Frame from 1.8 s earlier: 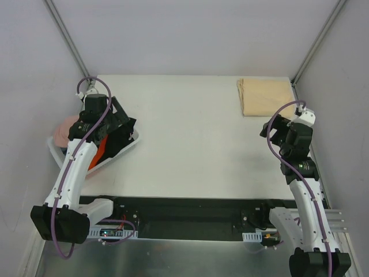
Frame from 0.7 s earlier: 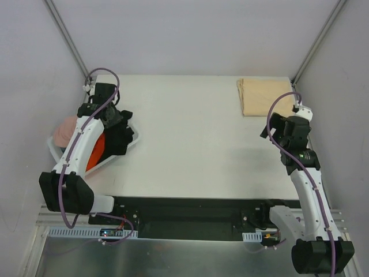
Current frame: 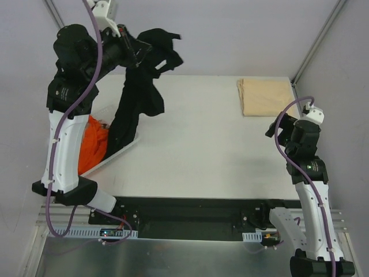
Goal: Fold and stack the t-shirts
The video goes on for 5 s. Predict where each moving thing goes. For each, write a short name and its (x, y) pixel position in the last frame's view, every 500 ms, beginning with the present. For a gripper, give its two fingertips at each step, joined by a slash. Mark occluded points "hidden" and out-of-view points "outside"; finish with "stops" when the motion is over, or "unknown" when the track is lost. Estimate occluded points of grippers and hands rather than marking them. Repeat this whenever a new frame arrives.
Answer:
black t-shirt: (140, 87) (206, 79) (215, 123) (214, 132) (214, 132) (214, 132) (213, 131) (215, 114) (218, 108) (227, 127) (212, 133)
robot's left gripper: (147, 43)/(148, 43) (204, 35)/(204, 36) (179, 97)/(193, 94) (168, 112)/(185, 109) (186, 99)/(203, 101) (187, 105)/(200, 106) (193, 108)/(193, 108) (183, 80)/(183, 80) (140, 72)/(140, 72) (170, 63)/(172, 64) (161, 97)/(180, 97)
robot's right gripper: (271, 124)/(292, 133) (277, 125)/(298, 135) (272, 127)/(293, 137) (258, 140)/(276, 151) (246, 153)/(260, 163) (241, 152)/(253, 160) (249, 155)/(249, 155) (266, 122)/(266, 122) (309, 102)/(309, 102) (316, 89)/(316, 89) (276, 114)/(295, 123)

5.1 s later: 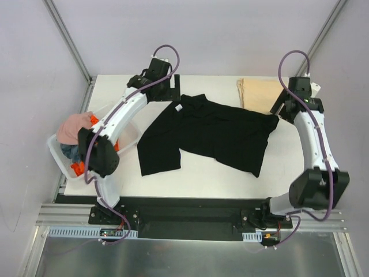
black t-shirt: (209, 133) (209, 133) (209, 133) (209, 133) (209, 133) (209, 133) (209, 133) (209, 133) (209, 132) (216, 126) (226, 118)
robot's left gripper: (158, 99)/(178, 98) (150, 147)/(170, 144) (139, 176)/(158, 167) (137, 175)/(147, 170) (146, 171)/(147, 170) (148, 167)/(148, 167) (149, 159)/(149, 159) (149, 158)/(149, 158) (149, 158)/(149, 158) (148, 100)/(148, 100) (124, 38)/(124, 38)
robot's right gripper: (278, 113)/(297, 124) (265, 136)/(283, 147) (262, 136)/(280, 147) (259, 135)/(277, 145) (259, 135)/(276, 145) (257, 147)/(275, 158) (253, 169)/(265, 177) (251, 170)/(257, 176) (255, 175)/(255, 175) (282, 114)/(282, 114) (338, 75)/(338, 75)

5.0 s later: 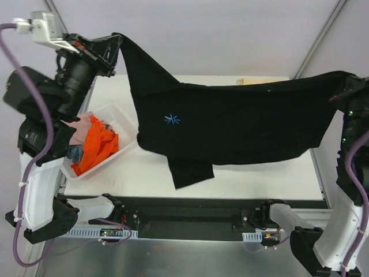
black t-shirt: (227, 117) (199, 121) (210, 131) (219, 148) (220, 149) (220, 151) (221, 155) stops
robot's left gripper: (119, 34)/(119, 34) (54, 29)/(54, 29) outside (182, 75)/(182, 75) (181, 84)/(181, 84) (175, 93)/(175, 93) (174, 120)/(174, 120) (174, 142)/(174, 142) (165, 160)/(183, 156) (182, 132)/(200, 130) (171, 134)/(187, 129)
robot's right gripper: (348, 73)/(348, 73) outside (339, 70)/(339, 70) (286, 114)/(286, 114) (284, 110)/(284, 110) (291, 103)/(291, 103) (290, 105)/(290, 105) (292, 106)/(293, 106) (289, 121)/(309, 126) (271, 116)/(287, 125) (267, 131)/(283, 140)

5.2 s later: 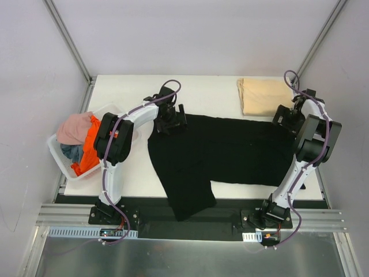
black t-shirt: (221, 157) (221, 150) stops
robot's left gripper: (170, 133)/(186, 128) (171, 128)/(186, 123) (167, 121)/(183, 116) (186, 141)/(203, 141) (177, 156)/(186, 156) (177, 158)/(182, 158) (180, 156)/(180, 156) (171, 144)/(171, 144) stops
robot's right gripper: (270, 129)/(286, 137) (272, 119)/(286, 128) (276, 115)/(291, 124) (247, 123)/(261, 131) (223, 132)/(238, 136) (224, 134)/(239, 138) (220, 136)/(236, 140) (203, 145)/(218, 145) (194, 153)/(203, 152) (192, 151)/(198, 151) (195, 149)/(195, 149)

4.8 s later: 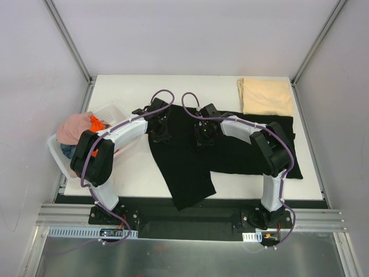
robot's left gripper: (169, 143)/(169, 143) (170, 143)/(170, 143) (172, 147)/(172, 147) (175, 155)/(175, 155) (167, 159)/(184, 154) (178, 132)/(196, 128) (170, 131)/(186, 126) (169, 124)/(184, 119) (168, 133)/(186, 131) (158, 194)/(175, 193) (164, 201)/(174, 200)
robot's right gripper: (194, 149)/(196, 150) (196, 149)/(196, 149) (200, 149)/(200, 149) (206, 150)/(206, 150) (205, 152)/(219, 152) (226, 136)/(243, 141) (230, 134)/(246, 140) (227, 133)/(244, 139) (245, 129)/(263, 137) (254, 133)/(272, 143) (254, 134)/(272, 144)

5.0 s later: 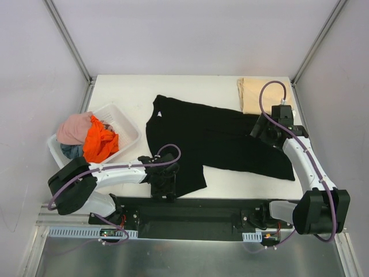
black t-shirt: (214, 144) (214, 144) (215, 143) (216, 141) (216, 140) (217, 139) (218, 137) (218, 133) (219, 130) stops
robot's left gripper: (164, 201)/(174, 200) (171, 200)/(174, 200) (172, 196)/(172, 196) (177, 179)/(177, 179) (177, 170)/(177, 170) (175, 167)/(175, 167) (177, 153)/(177, 153) (179, 139)/(179, 139) (179, 123)/(179, 123) (179, 110)/(179, 110) (179, 101)/(179, 101)
robot's right gripper: (254, 134)/(272, 144) (253, 141)/(270, 150) (254, 139)/(271, 150) (290, 159)/(298, 179) (291, 171)/(295, 185) (291, 179)/(292, 180) (295, 168)/(295, 168) (297, 156)/(297, 156) (298, 147)/(298, 147) (299, 141)/(299, 142) (298, 136)/(301, 139)

